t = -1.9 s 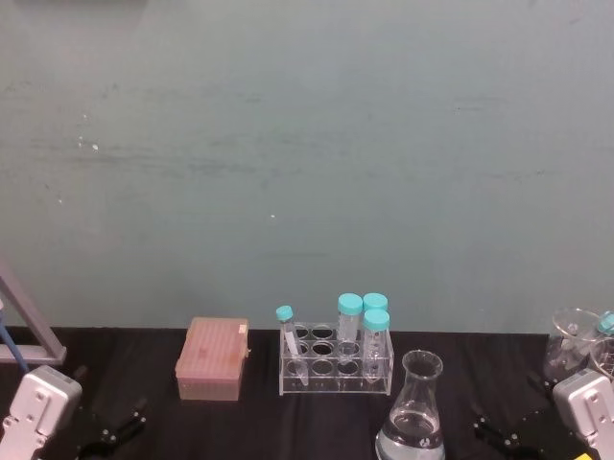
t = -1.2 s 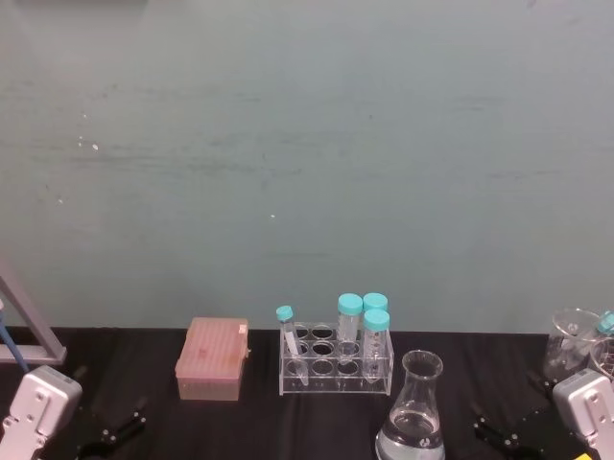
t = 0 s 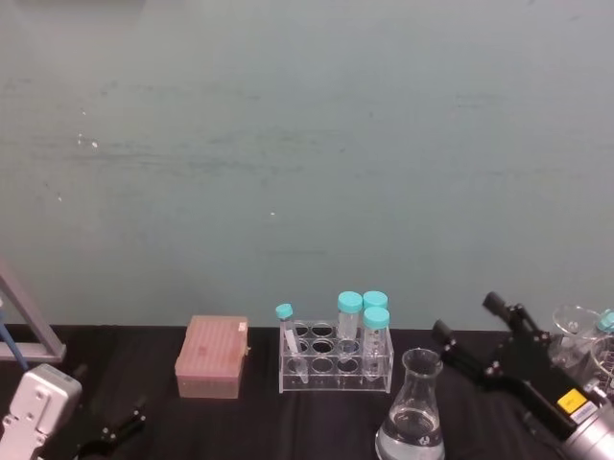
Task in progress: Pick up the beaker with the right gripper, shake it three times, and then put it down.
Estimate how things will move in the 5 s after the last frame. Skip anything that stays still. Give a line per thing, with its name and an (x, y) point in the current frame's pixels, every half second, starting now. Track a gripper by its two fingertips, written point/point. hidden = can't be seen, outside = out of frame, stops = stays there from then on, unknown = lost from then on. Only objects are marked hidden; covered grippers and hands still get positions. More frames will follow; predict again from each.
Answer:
robot's right gripper: (435, 332)/(485, 303) (417, 359)/(466, 325) (414, 378)/(462, 346) (410, 397)/(458, 366) (406, 400)/(455, 372) (398, 397)/(446, 371) (393, 390)/(441, 367) (390, 393)/(438, 371) (389, 392)/(437, 371) (395, 388)/(429, 373) (402, 385)/(423, 375)

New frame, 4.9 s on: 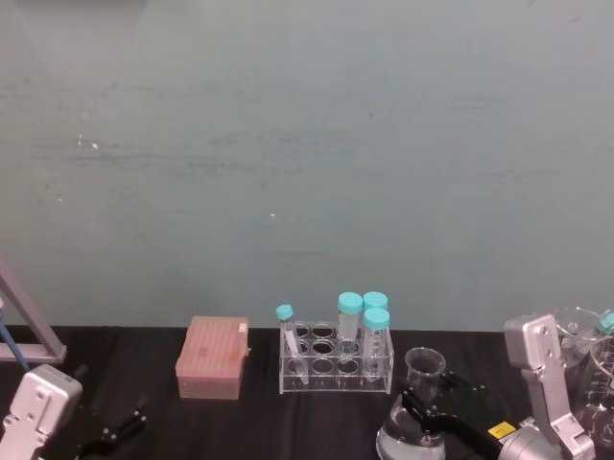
glass conical flask: (413, 413) (417, 406) (420, 396) (415, 395) (410, 388) (410, 384) (422, 374) (437, 362) (438, 367) (429, 384) (426, 391)
robot's right gripper: (402, 385)/(424, 375) (401, 385)/(423, 375) (410, 355)/(432, 345) (407, 358)/(429, 352) (423, 338)/(438, 348) (436, 335)/(444, 351) (430, 331)/(454, 320) (413, 363)/(428, 337) (410, 352)/(430, 330) (412, 357)/(433, 344) (413, 359)/(434, 346)

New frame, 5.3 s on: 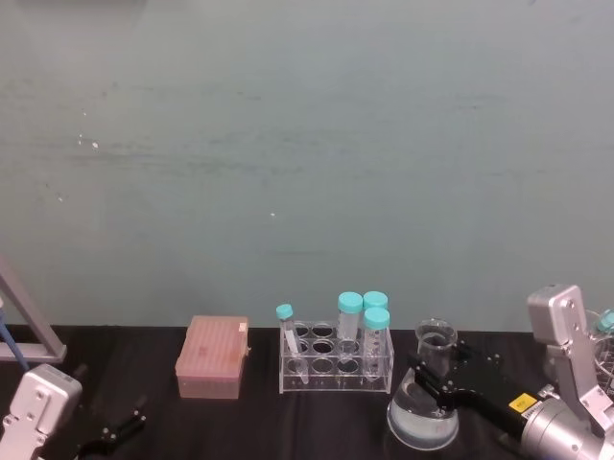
glass conical flask: (426, 390) (426, 390) (406, 388) (387, 385) (409, 380) (433, 374) (458, 368) (431, 383) (426, 392) (420, 392) (406, 394)
robot's right gripper: (413, 358)/(434, 346) (413, 359)/(434, 346) (408, 348)/(424, 351) (410, 335)/(417, 349) (417, 356)/(438, 341) (437, 362)/(450, 336) (429, 358)/(447, 334) (412, 356)/(432, 342) (412, 359)/(432, 346) (411, 359)/(432, 346) (406, 349)/(424, 346)

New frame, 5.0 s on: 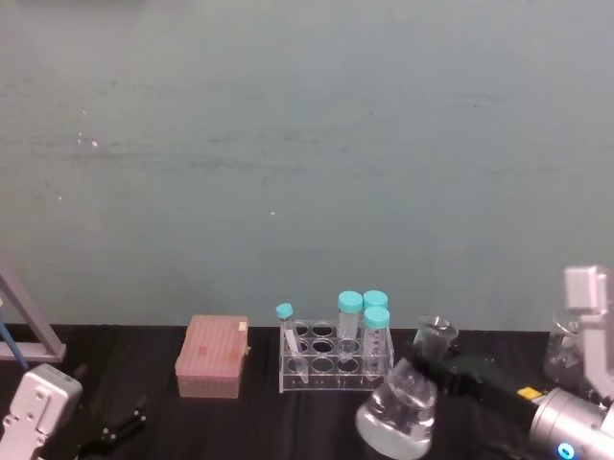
glass conical flask: (406, 394) (397, 375) (428, 368) (444, 367) (438, 375) (432, 383) (431, 384) (432, 384) (432, 386) (430, 390) (420, 403)
robot's right gripper: (406, 349)/(424, 346) (419, 322)/(426, 336) (424, 332)/(444, 325) (443, 341)/(460, 316) (434, 342)/(453, 319) (420, 350)/(440, 336) (420, 353)/(440, 339) (420, 352)/(440, 338) (430, 353)/(450, 342) (415, 356)/(435, 344) (406, 372)/(426, 360)

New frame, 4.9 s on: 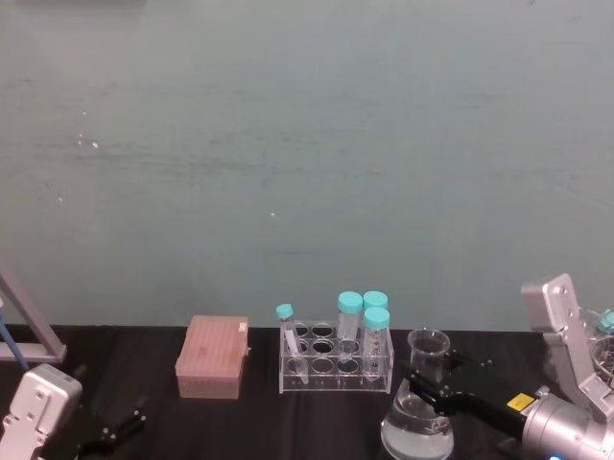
glass conical flask: (419, 402) (421, 407) (422, 408) (420, 412) (419, 412) (417, 412) (414, 413) (414, 416) stops
robot's right gripper: (406, 369)/(426, 357) (407, 376)/(427, 363) (408, 378)/(427, 365) (406, 384)/(425, 371) (406, 384)/(426, 371) (403, 382)/(422, 370) (400, 385)/(420, 372) (400, 384)/(420, 371) (391, 390)/(429, 366) (389, 386)/(431, 357) (448, 296)/(501, 279)

